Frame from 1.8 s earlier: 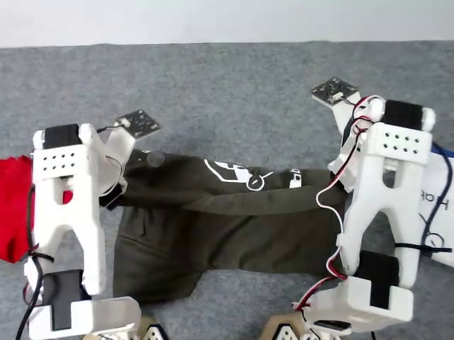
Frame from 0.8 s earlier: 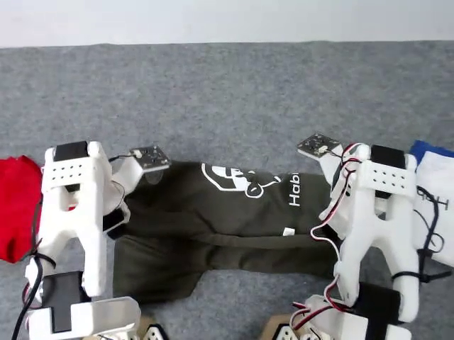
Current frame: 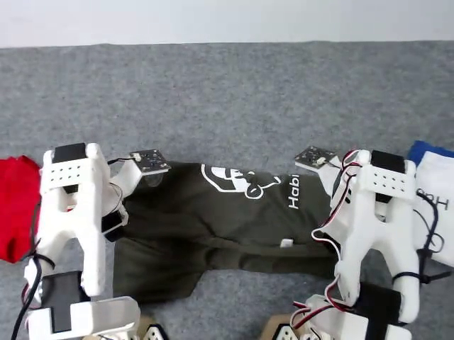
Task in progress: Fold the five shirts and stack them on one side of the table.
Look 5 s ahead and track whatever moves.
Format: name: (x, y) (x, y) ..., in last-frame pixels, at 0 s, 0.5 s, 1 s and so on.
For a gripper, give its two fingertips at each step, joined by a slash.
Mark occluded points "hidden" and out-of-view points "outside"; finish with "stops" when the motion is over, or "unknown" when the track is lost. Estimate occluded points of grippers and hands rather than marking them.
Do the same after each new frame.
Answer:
left gripper: (120, 231)/(117, 234) (119, 228)/(109, 239) (102, 214)/(90, 223) (85, 200)/(72, 206) (68, 186)/(54, 190) (68, 186)/(54, 190) (68, 186)/(54, 190) (62, 182)/(48, 186) outside outside (6, 232)/(0, 239)
right gripper: (330, 241)/(333, 237) (325, 225)/(334, 217) (295, 232)/(302, 225) (264, 238)/(270, 232) (234, 245)/(238, 239) (225, 239)/(229, 234) (210, 255)/(213, 250) (202, 240)/(205, 235) (191, 252)/(194, 246) (163, 278)/(166, 267) (140, 294)/(142, 281)

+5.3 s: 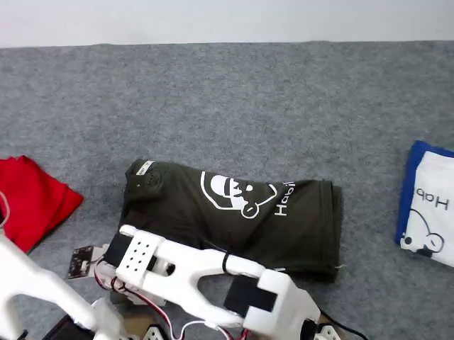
dark olive printed shirt: (219, 229) (218, 230) (219, 227) (223, 223) (225, 222) stops
left gripper: (6, 232)/(0, 239) (8, 231)/(0, 237) (8, 231)/(0, 237) (8, 231)/(0, 237) (8, 231)/(0, 237) (12, 229)/(1, 236) (17, 225)/(5, 232) outside outside outside outside
right gripper: (132, 293)/(134, 283) (128, 289)/(129, 285) (138, 261)/(140, 257) (152, 235)/(155, 232) (159, 222)/(161, 218) (178, 205)/(186, 197) (152, 239)/(158, 228) (133, 263)/(138, 252) (120, 281)/(123, 271) (134, 261)/(137, 253) (149, 240)/(151, 235)

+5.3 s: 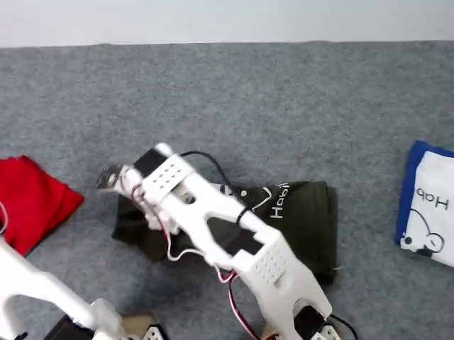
right gripper: (157, 227)/(160, 224) (167, 207)/(172, 202) (157, 223)/(163, 214) (143, 247)/(147, 238) (165, 205)/(169, 200) (148, 226)/(151, 220) (169, 230)/(172, 224) (176, 242)/(179, 237) (163, 267)/(165, 262) (175, 239)/(178, 234) (189, 228)/(192, 223)

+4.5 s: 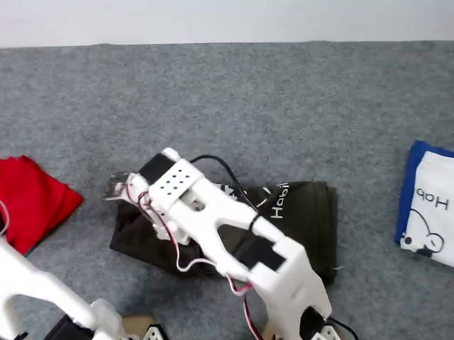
dark olive printed shirt: (227, 225) (227, 225) (227, 225) (227, 225) (227, 225) (227, 225) (233, 224) (248, 219) stops
left gripper: outside outside outside (70, 237)/(50, 241) (99, 230)/(81, 229) (131, 233)/(118, 229) (139, 230)/(135, 228) (134, 226)/(129, 225) (137, 229)/(133, 227) (120, 234)/(116, 234) (103, 240)/(99, 240)
right gripper: (175, 239)/(178, 234) (189, 228)/(192, 223) (250, 219)/(261, 216) (299, 215)/(316, 214) (299, 224)/(318, 224) (299, 226)/(315, 226) (314, 227)/(318, 227) (339, 223)/(344, 224) stops

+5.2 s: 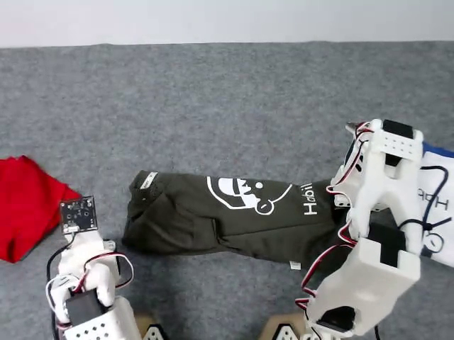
dark olive printed shirt: (250, 220) (246, 217) (242, 213) (227, 214) (209, 214) (203, 215) (199, 215) (198, 215) (196, 217) stops
right gripper: (339, 223)/(343, 224) (324, 200)/(328, 199) (309, 176)/(313, 175) (261, 192)/(266, 190) (210, 203)/(214, 200) (168, 194)/(171, 190) (151, 196)/(155, 191) (174, 196)/(184, 187) (185, 217)/(193, 208) (148, 230)/(154, 220) (212, 198)/(222, 191)

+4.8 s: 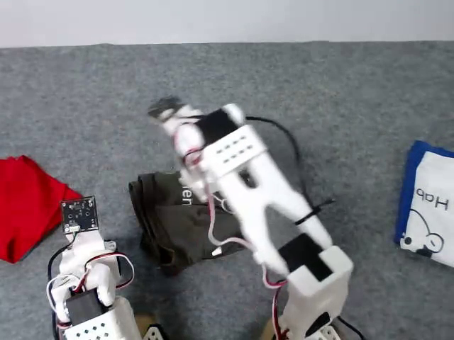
dark olive printed shirt: (195, 217) (195, 217) (195, 217) (195, 217) (195, 220) (199, 224) (200, 224) (200, 224) (200, 224) (205, 219) (212, 213)
left gripper: (96, 242)/(92, 243) (96, 242)/(92, 243) (107, 241)/(103, 242) (77, 230)/(73, 231) (38, 229)/(34, 232) (35, 232)/(31, 234) stops
right gripper: (195, 194)/(205, 186) (236, 205)/(248, 198) (238, 210)/(243, 207) (236, 213)/(241, 209) (225, 234)/(229, 230) (223, 223)/(231, 217) (246, 187)/(257, 181) (256, 165)/(270, 159) (239, 180)/(252, 174) (250, 183)/(255, 181) (220, 177)/(226, 172)

